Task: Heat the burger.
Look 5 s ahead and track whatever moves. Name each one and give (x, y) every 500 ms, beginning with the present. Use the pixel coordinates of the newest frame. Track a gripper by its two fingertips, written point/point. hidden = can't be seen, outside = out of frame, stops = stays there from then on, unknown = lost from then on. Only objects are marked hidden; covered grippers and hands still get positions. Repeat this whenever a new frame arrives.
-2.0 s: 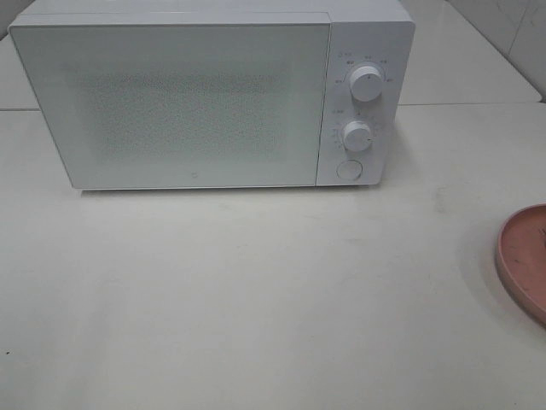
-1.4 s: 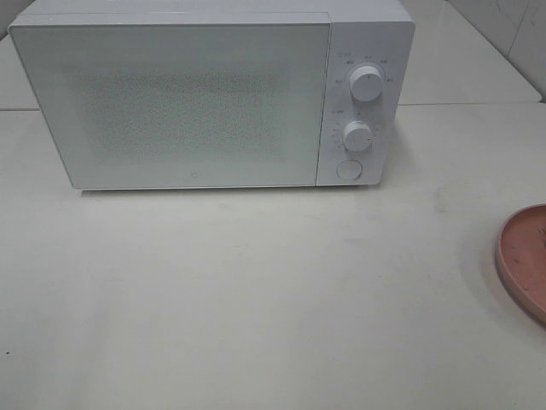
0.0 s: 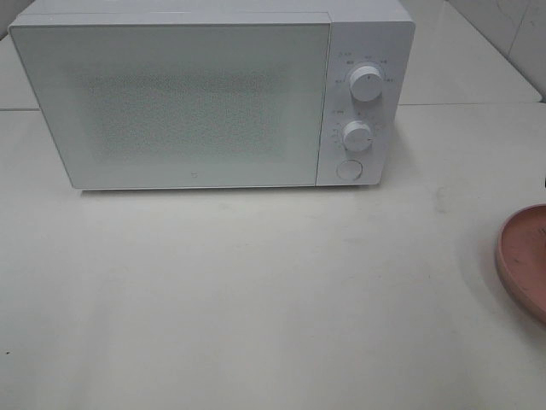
black robot gripper: outside (490, 124)/(497, 117) (460, 121)/(468, 113) (426, 132)/(434, 125) (391, 162)/(398, 158) (375, 186)/(383, 185) (388, 179)/(393, 177) (395, 178)/(397, 175) (391, 187)/(392, 183) (385, 193)/(385, 188) (371, 187)/(371, 181)

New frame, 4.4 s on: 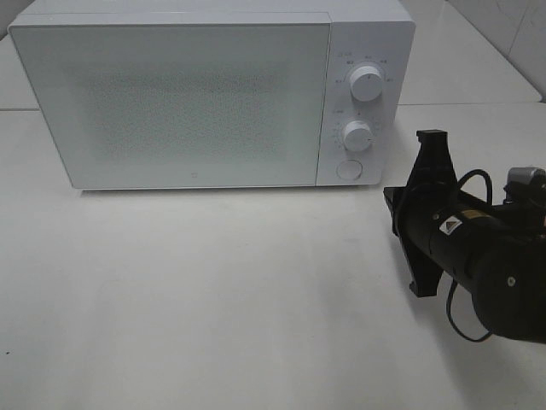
white microwave door: (181, 106) (181, 106) (181, 106) (181, 106) (181, 106) (181, 106) (181, 106) (164, 134) (127, 179) (100, 200) (96, 202)
black robot gripper: (387, 195)/(387, 190) (374, 188)/(374, 183) (361, 181)/(361, 176) (347, 174)/(347, 169) (348, 174)/(348, 169) (346, 173)/(346, 168) (343, 171)/(343, 166) (343, 170)/(343, 164) (342, 169)/(342, 164) (343, 170)/(343, 165) (349, 174)/(349, 169)

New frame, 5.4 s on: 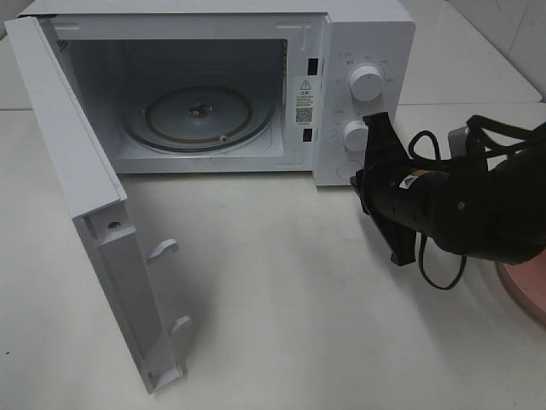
black robot gripper: (353, 183)/(354, 178) (342, 181)/(346, 172) (369, 198)/(381, 184) (428, 232)/(454, 212) (482, 256)/(518, 231) (489, 272)/(520, 246) (488, 286)/(512, 261) (495, 290)/(517, 267) (503, 294)/(522, 272) (510, 290)/(526, 270) (517, 281)/(529, 260)

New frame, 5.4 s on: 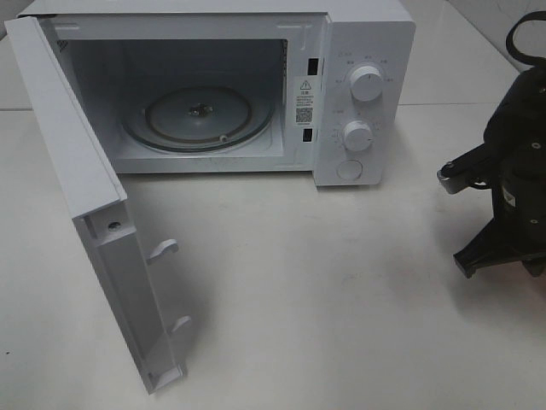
pink plate: hidden hidden hidden hidden (512, 238) (480, 232) (401, 216) (340, 205) (299, 205) (282, 196) (275, 182)
burger with lettuce: hidden hidden hidden hidden (512, 186) (470, 186) (376, 173) (307, 165) (263, 168) (244, 162) (238, 151)
black robot gripper: (523, 272)/(531, 251) (517, 274)/(525, 252) (511, 276)/(519, 254) (502, 279)/(509, 256) (483, 282)/(489, 259) (467, 276)/(472, 253) (417, 258)/(420, 235) (367, 250)/(368, 228) (338, 248)/(338, 227) (328, 234)/(328, 214) (323, 217)/(324, 197)

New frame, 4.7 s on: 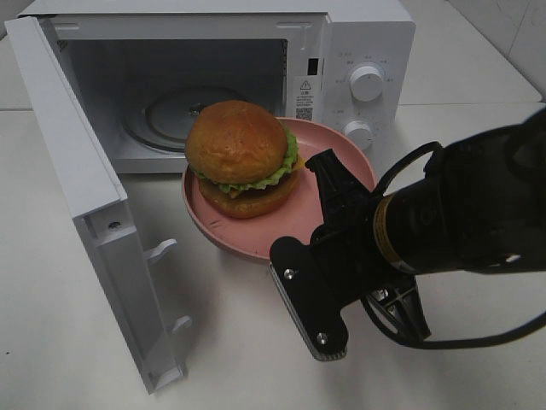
pink plate: (280, 190) (271, 178) (267, 178) (263, 178) (239, 167) (215, 155) (205, 138) (202, 124) (202, 114) (203, 108) (201, 115)
burger with lettuce: (241, 159) (236, 145) (232, 144) (229, 143) (208, 135) (186, 126) (180, 109) (178, 97) (179, 88) (179, 83) (179, 90)
black robot gripper: (327, 226)/(327, 207) (321, 210)/(322, 190) (318, 208)/(320, 189) (316, 207)/(317, 188) (288, 193)/(290, 176) (260, 179)/(262, 162) (247, 157)/(249, 142) (239, 143)/(240, 128) (235, 133)/(236, 119) (230, 127)/(231, 113) (226, 142)/(226, 110)

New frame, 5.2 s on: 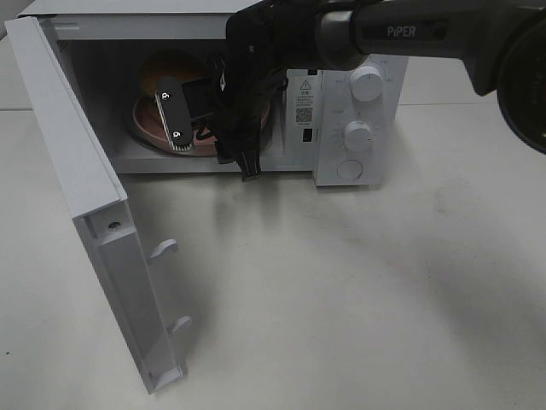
black robot gripper: (226, 149)/(224, 102) (236, 162)/(234, 96) (253, 183)/(253, 104) (291, 206)/(295, 127) (329, 229)/(337, 150) (388, 252)/(405, 185) (462, 270)/(490, 228) outside outside outside outside

